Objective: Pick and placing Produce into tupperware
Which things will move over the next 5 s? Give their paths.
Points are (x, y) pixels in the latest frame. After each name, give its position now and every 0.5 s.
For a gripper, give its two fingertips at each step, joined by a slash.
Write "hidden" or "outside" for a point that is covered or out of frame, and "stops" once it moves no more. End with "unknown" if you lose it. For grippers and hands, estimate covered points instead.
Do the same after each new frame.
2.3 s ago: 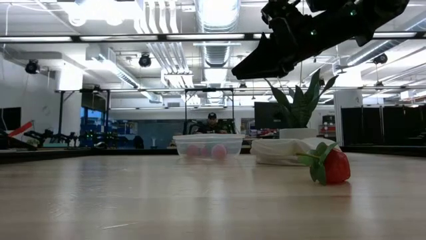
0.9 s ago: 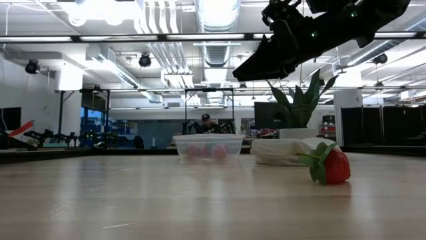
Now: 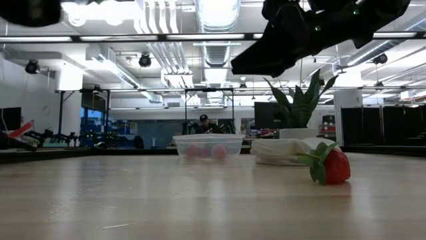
robot's left gripper: (86, 5)/outside outside outside outside outside outside outside outside outside outside outside
robot's right gripper: (232, 66)/(232, 72) outside/(230, 11) outside outside outside outside outside outside outside outside outside

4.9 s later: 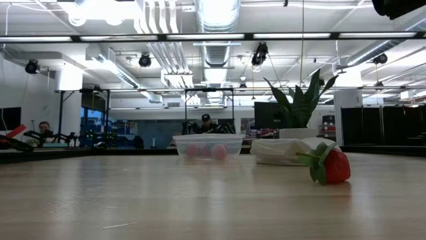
small red fruit: hidden (237, 68) (229, 91) (223, 115) (223, 129) (225, 135) (222, 147) stops
robot's left gripper: outside (188, 4)/(186, 3) outside (144, 1)/(143, 0) (144, 2)/(144, 2) (145, 2)/(144, 1) (145, 2)/(144, 1) (145, 2)/(144, 1) (147, 7)/(146, 6) stops
robot's right gripper: outside (235, 35)/(238, 39) (223, 93)/(226, 97) (224, 121)/(228, 124) (218, 127)/(222, 130) (223, 134)/(228, 136) (223, 134)/(228, 136) (222, 121)/(229, 124) (232, 91)/(235, 95) (278, 60)/(273, 74) (353, 94)/(307, 108)

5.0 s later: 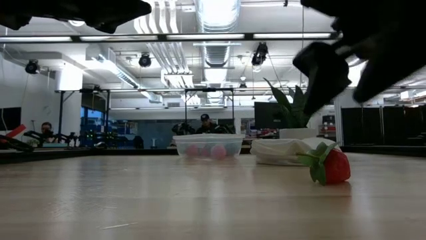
red strawberry with green leaves: (328, 165) (328, 165) (327, 163) (305, 141) (228, 64) (209, 40) (206, 29) stops
robot's left gripper: (149, 8)/(148, 8) (149, 9)/(148, 8) (149, 9)/(148, 8) (149, 9)/(148, 8) (148, 9)/(148, 8) outside (179, 1)/outside (202, 12)/(202, 4) (213, 15)/(212, 9) (212, 10)/(212, 10) (212, 11)/(212, 11)
robot's right gripper: (353, 94)/(307, 108) (351, 172)/(309, 165) (344, 175)/(316, 170) (314, 151)/(302, 149) (217, 57)/(218, 64) (204, 46)/(207, 53) (201, 25)/(204, 34) (200, 27)/(204, 35) (200, 27)/(204, 35) (200, 29)/(204, 36) (199, 25)/(205, 38)

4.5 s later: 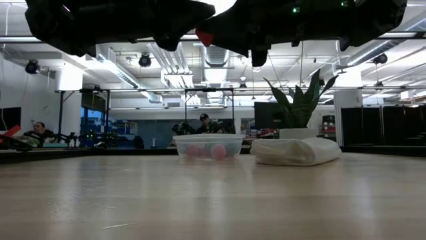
red strawberry with green leaves: (206, 30) (206, 30) (206, 30) (207, 30) (208, 49) (206, 77) (206, 92) (205, 110) (203, 125) (203, 135) (201, 141)
robot's left gripper: (212, 10)/(212, 10) (212, 11)/(212, 11) (212, 10)/(212, 10) (212, 8)/(212, 8) (215, 25)/(215, 25) (219, 72)/(219, 72) (215, 83)/(215, 83) (217, 105)/(217, 105) (218, 127)/(218, 127) (215, 136)/(215, 136) (213, 139)/(213, 139)
robot's right gripper: (200, 29)/(204, 36) (199, 25)/(205, 38) (198, 23)/(206, 40) (197, 22)/(207, 41) outside/(226, 21) (250, 21)/(253, 36) (278, 12)/(271, 31) (287, 16)/(279, 34) (287, 20)/(279, 37) stops

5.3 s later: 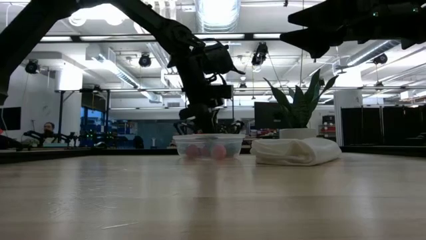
robot's left gripper: (214, 138)/(214, 138) (212, 139)/(212, 139) (211, 140)/(211, 140) (213, 138)/(210, 140) (220, 93)/(218, 94) (205, 43)/(202, 43) (162, 30)/(159, 29) (135, 30)/(132, 27) (115, 38)/(111, 36) (100, 39)/(92, 36) (101, 45)/(93, 42)
robot's right gripper: (287, 21)/(279, 38) (287, 21)/(279, 38) (287, 21)/(279, 38) (287, 21)/(279, 37) (287, 25)/(279, 40) (294, 31)/(285, 43) (314, 21)/(302, 34) (324, 23)/(313, 34) (332, 25)/(320, 36) (343, 20)/(329, 32) (348, 34)/(329, 48)

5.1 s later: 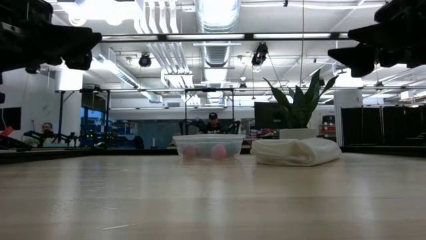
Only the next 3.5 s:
robot's left gripper: (101, 46)/(94, 43) (103, 52)/(95, 49) stops

